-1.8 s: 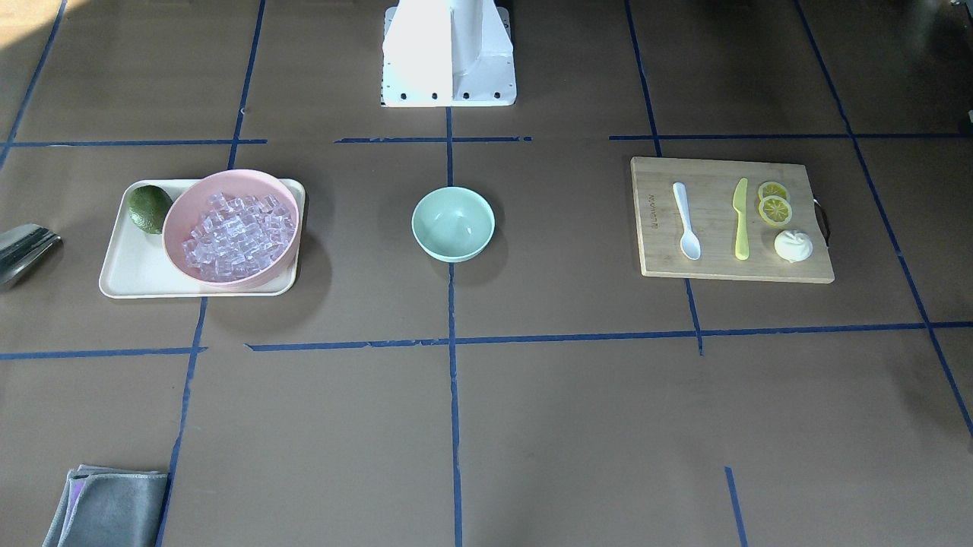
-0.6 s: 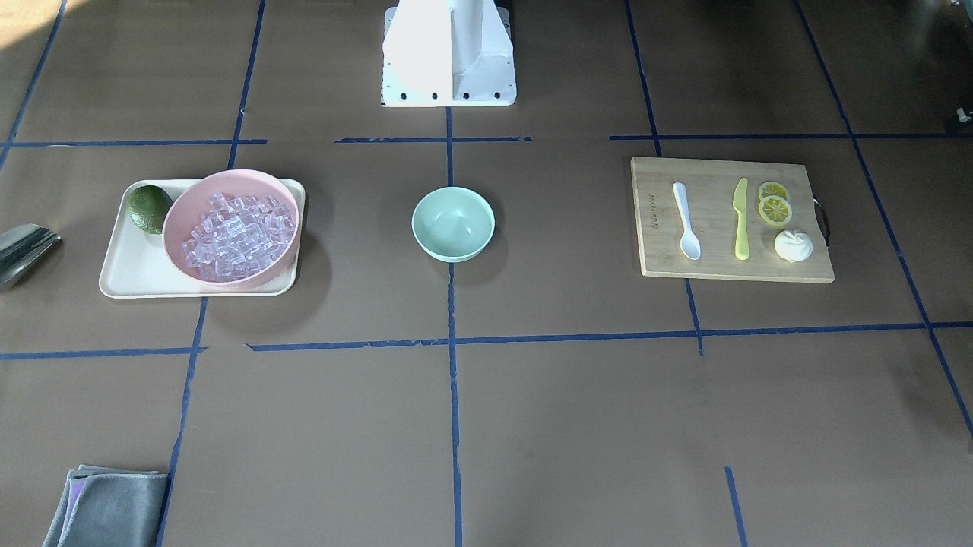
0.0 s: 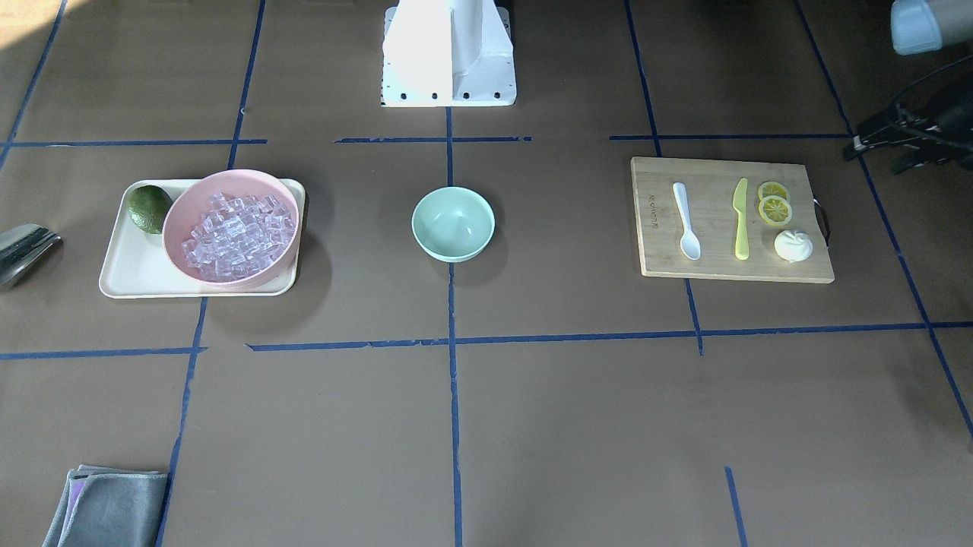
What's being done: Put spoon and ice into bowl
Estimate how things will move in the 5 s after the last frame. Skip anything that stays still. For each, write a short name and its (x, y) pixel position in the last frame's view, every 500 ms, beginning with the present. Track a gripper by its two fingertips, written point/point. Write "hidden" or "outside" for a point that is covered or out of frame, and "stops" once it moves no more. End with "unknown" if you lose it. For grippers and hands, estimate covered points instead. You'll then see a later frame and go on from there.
white plastic spoon: (686, 222) (686, 222) (686, 222) (686, 222) (686, 222) (686, 222) (684, 221) (680, 220) (676, 219) (630, 216) (556, 212)
robot's left gripper: (891, 169)/(846, 157) (797, 207)/(747, 199) (722, 224)/(673, 217) (711, 232)/(664, 225) (708, 230)/(667, 225) (704, 227)/(665, 223) (697, 224)/(664, 220) (686, 224)/(671, 222) (681, 223)/(673, 222) (659, 215)/(651, 214) (561, 204)/(553, 203)

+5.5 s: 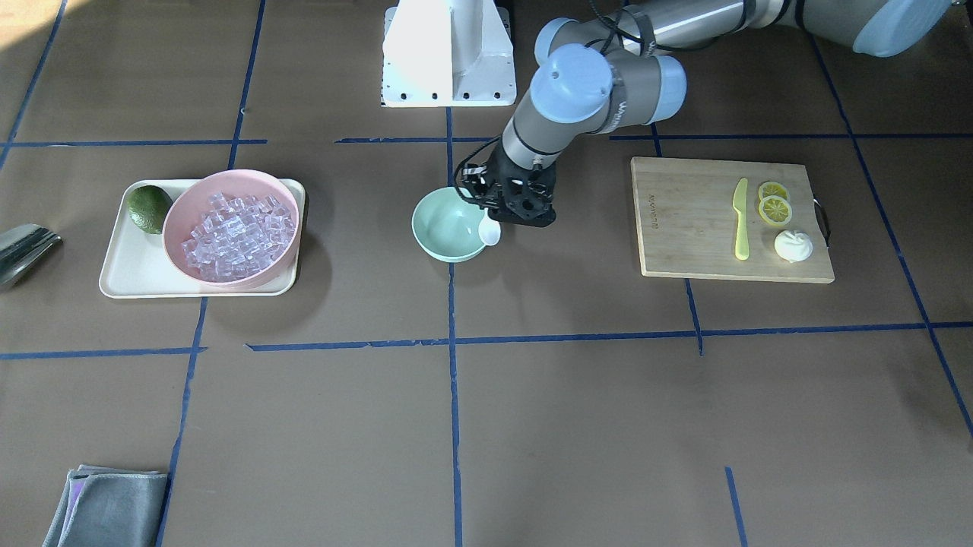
white plastic spoon: (488, 208) (465, 210) (455, 210) stops
clear ice cube: (237, 225) (237, 225) (237, 225) (237, 225) (237, 225) (237, 225) (237, 225) (237, 225) (237, 225) (237, 224) (290, 219)
robot's left gripper: (492, 207)/(484, 206) (461, 213)/(452, 212) (460, 212)/(446, 210) (473, 208)/(434, 202) (531, 197)/(491, 190) (637, 185)/(597, 174) (674, 182)/(634, 170) (676, 181)/(635, 169) stops
robot's right gripper: outside outside outside outside (55, 193)/outside (215, 210)/(155, 220) (257, 212)/(203, 224) (257, 218)/(205, 230) (250, 224)/(217, 232) (245, 226)/(229, 230) (295, 211)/(279, 216)

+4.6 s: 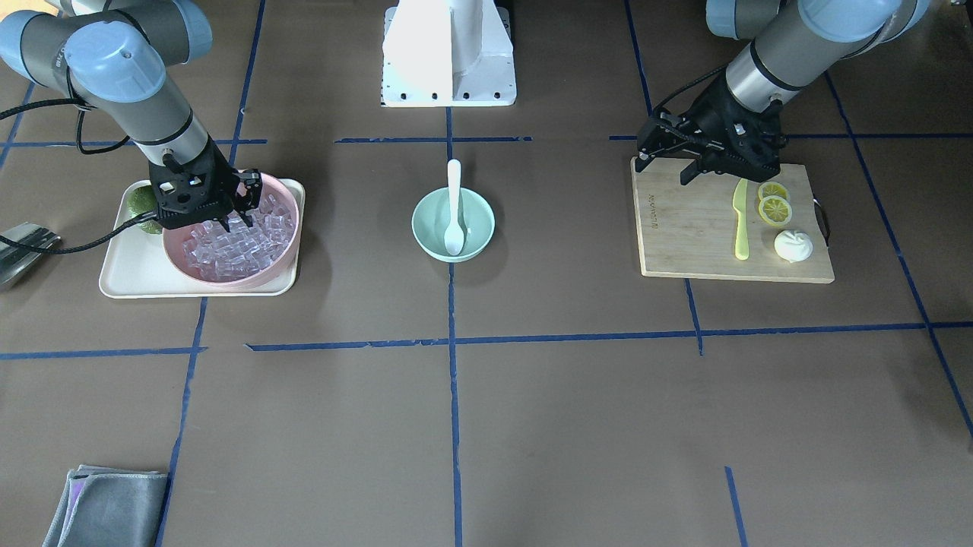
clear ice cube: (237, 223) (307, 217) (376, 211) (434, 208) (445, 216) (453, 227) (452, 245) stops
robot's left gripper: (679, 180)/(638, 168) (683, 175)/(641, 163) (688, 174)/(644, 162) (691, 174)/(643, 160) (692, 173)/(643, 159) (692, 172)/(642, 157) (706, 174)/(657, 160) (790, 181)/(739, 165) (921, 193)/(863, 177) outside/(947, 178) outside/(953, 168)
robot's right gripper: (250, 225)/(234, 229) (318, 203)/(302, 208) (412, 199)/(396, 202) (446, 212)/(431, 213) (453, 216)/(438, 217) (469, 222)/(442, 224) (437, 215)/(384, 219) (230, 208)/(176, 213) (38, 202)/outside outside outside

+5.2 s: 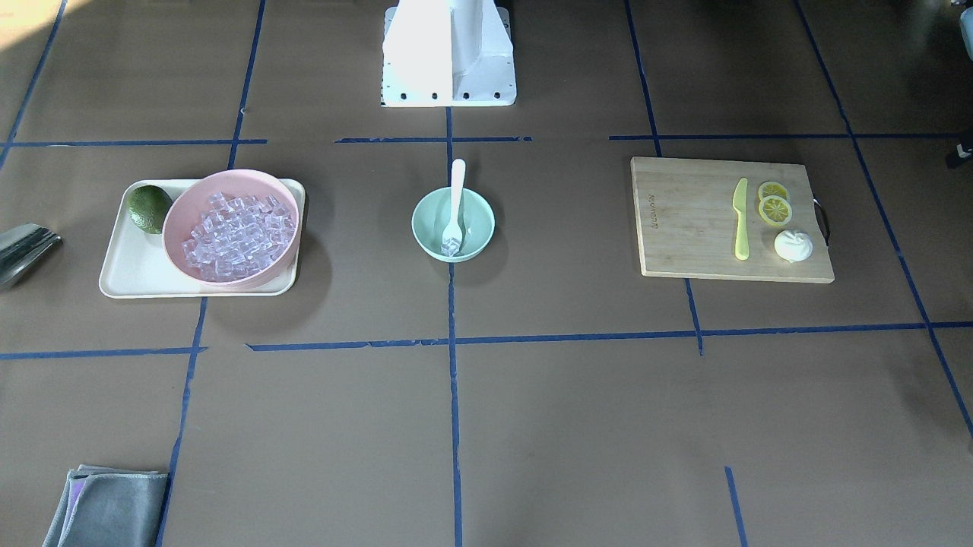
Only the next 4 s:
robot's left gripper: outside/(950, 164) outside/(948, 156) outside/(949, 158) outside/(949, 157) outside/(948, 145) outside/(961, 143) outside stops

